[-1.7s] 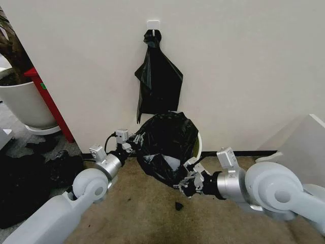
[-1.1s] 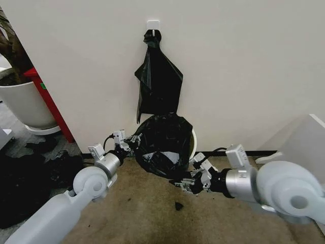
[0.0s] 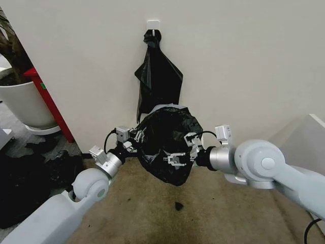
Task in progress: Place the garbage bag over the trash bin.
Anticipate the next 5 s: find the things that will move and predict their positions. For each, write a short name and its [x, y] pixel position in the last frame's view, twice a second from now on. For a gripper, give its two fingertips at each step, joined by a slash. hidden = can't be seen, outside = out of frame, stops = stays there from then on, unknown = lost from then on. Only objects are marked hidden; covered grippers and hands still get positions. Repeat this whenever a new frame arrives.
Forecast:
black garbage bag: [169, 143] [164, 144] [160, 144] [155, 145] [159, 146] [160, 146] [160, 146] [160, 146] [160, 145] [161, 145] [166, 144]
pale green trash bin: [167, 145] [166, 144] [165, 143] [165, 142] [165, 142] [165, 144] [164, 144] [162, 144] [161, 143] [162, 142] [166, 144]
robot's left gripper: [146, 122]/[147, 122] [146, 121]/[147, 121] [145, 125]/[146, 125] [139, 125]/[140, 125] [139, 125]/[140, 125] [139, 129]/[140, 129] [140, 130]/[141, 130] [138, 132]/[139, 131] [136, 132]/[137, 131] [137, 128]/[138, 128] [141, 132]/[141, 131]
robot's right gripper: [174, 154]/[161, 156] [167, 159]/[163, 161] [165, 157]/[165, 157] [161, 181]/[161, 181] [177, 182]/[177, 182] [186, 174]/[186, 174] [194, 164]/[191, 172] [189, 162]/[184, 184] [198, 147]/[184, 160] [206, 148]/[190, 158] [217, 145]/[201, 152]

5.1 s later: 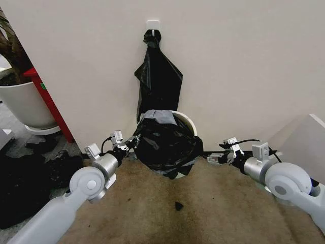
black garbage bag: [167, 144] [169, 147] [165, 146] [163, 145] [164, 149] [166, 153] [169, 152] [171, 151] [173, 153] [176, 157] [182, 165]
pale green trash bin: [167, 144] [169, 146] [165, 145] [162, 145] [164, 149] [168, 154] [170, 154] [171, 153] [173, 156] [177, 161] [182, 167]
robot's left gripper: [141, 132]/[142, 132] [145, 136]/[145, 136] [139, 132]/[139, 132] [137, 132]/[138, 132] [140, 134]/[140, 133] [143, 133]/[144, 133] [145, 133]/[146, 133] [146, 132]/[147, 132] [148, 135]/[149, 136] [152, 139]/[153, 139] [159, 142]/[159, 142]
robot's right gripper: [217, 145]/[201, 151] [219, 142]/[204, 148] [212, 142]/[197, 150] [206, 141]/[196, 154] [209, 113]/[197, 127] [203, 115]/[182, 125] [192, 118]/[173, 132] [195, 119]/[177, 134] [206, 108]/[187, 123] [213, 107]/[195, 119] [212, 124]/[200, 129]

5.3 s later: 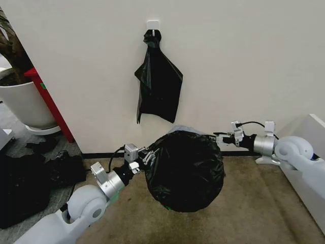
black garbage bag: [185, 170] [187, 169] [184, 161] [175, 152] [168, 145] [166, 143] [168, 144] [170, 143] [171, 143] [170, 144] [171, 147]
pale green trash bin: [184, 170] [186, 167] [183, 159] [176, 153] [171, 151] [170, 151] [171, 152] [173, 152] [173, 151] [173, 152] [173, 154]
robot's left gripper: [160, 142]/[161, 142] [161, 140]/[161, 140] [154, 138]/[155, 138] [148, 138]/[149, 137] [139, 139]/[140, 139] [140, 141]/[141, 140] [142, 141]/[142, 141] [145, 141]/[145, 140] [144, 140]/[145, 139] [145, 143]/[145, 142] [144, 142]/[145, 142]
robot's right gripper: [213, 134]/[205, 136] [216, 141]/[208, 144] [216, 137]/[209, 140] [225, 131]/[221, 131] [232, 141]/[224, 135] [220, 160]/[206, 147] [206, 161]/[192, 148] [205, 171]/[190, 158] [214, 176]/[199, 163] [209, 170]/[197, 155] [207, 168]/[194, 154]

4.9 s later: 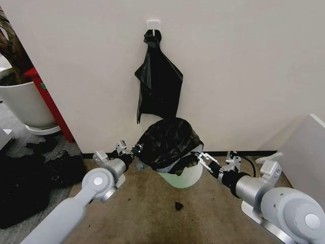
black garbage bag: [170, 147] [173, 146] [173, 146] [175, 145] [175, 144] [175, 141] [172, 142] [167, 153] [164, 170] [169, 177] [174, 180]
pale green trash bin: [172, 155] [175, 154] [175, 154] [177, 152] [178, 150] [178, 146] [174, 146] [168, 154] [164, 168] [169, 172] [173, 176]
robot's left gripper: [144, 143]/[144, 143] [146, 143]/[147, 142] [147, 143]/[147, 142] [149, 141]/[149, 141] [150, 140]/[150, 139] [148, 138]/[149, 137] [147, 138]/[147, 137] [146, 138]/[147, 137] [151, 147]/[152, 148] [162, 152]/[163, 153] [166, 154]/[166, 155]
robot's right gripper: [206, 167]/[193, 153] [203, 167]/[190, 153] [201, 167]/[188, 153] [199, 174]/[186, 160] [205, 178]/[192, 165] [211, 181]/[198, 170] [207, 178]/[193, 168] [223, 151]/[211, 144] [223, 131]/[217, 133] [208, 148]/[203, 154] [202, 149]/[196, 155]

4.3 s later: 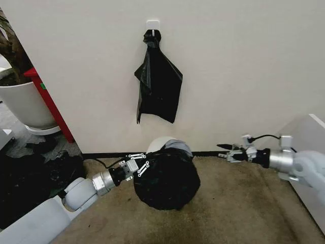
black garbage bag: [167, 175] [172, 179] [177, 182] [182, 186] [177, 178] [172, 170] [177, 170] [184, 172] [185, 168] [185, 163] [185, 159]
pale green trash bin: [167, 170] [171, 174] [176, 178] [181, 181] [177, 176] [172, 170] [177, 170] [184, 171] [185, 167] [185, 163] [185, 159]
robot's left gripper: [157, 152]/[158, 153] [165, 154]/[165, 155] [168, 155]/[169, 156] [172, 158]/[172, 159] [161, 149]/[162, 150] [148, 146]/[149, 146] [151, 152]/[152, 152] [163, 153]/[164, 153] [162, 146]/[163, 146] [162, 144]/[162, 144] [163, 140]/[163, 140]
robot's right gripper: [217, 145]/[212, 150] [203, 148]/[197, 154] [202, 146]/[196, 152] [200, 141]/[193, 146] [206, 135]/[199, 138] [217, 124]/[207, 125] [196, 126]/[179, 130] [183, 148]/[177, 145] [177, 167]/[177, 167] [182, 149]/[181, 149] [182, 168]/[182, 168]

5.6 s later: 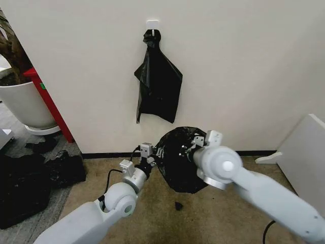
black garbage bag: [186, 160] [188, 156] [189, 154] [188, 151] [189, 152] [190, 152] [190, 152] [190, 152] [191, 152] [189, 151] [187, 150]
pale green trash bin: [186, 160] [188, 156] [189, 155] [188, 152] [189, 153] [190, 153] [190, 153] [190, 153] [191, 153] [189, 152] [187, 151]
robot's left gripper: [164, 140]/[165, 140] [165, 137]/[165, 137] [165, 136]/[166, 136] [164, 133]/[165, 134] [165, 133]/[166, 133] [165, 133]/[166, 133] [165, 133]/[166, 133] [164, 133]/[165, 133] [165, 133]/[166, 133] [164, 133]/[165, 133] [161, 131]/[162, 131]
robot's right gripper: [181, 150]/[181, 150] [172, 161]/[172, 161] [178, 149]/[178, 149] [181, 157]/[181, 157] [179, 149]/[179, 149] [178, 147]/[178, 147] [179, 148]/[179, 148] [174, 147]/[174, 147] [176, 152]/[176, 152] [172, 147]/[172, 147] [179, 151]/[179, 150]

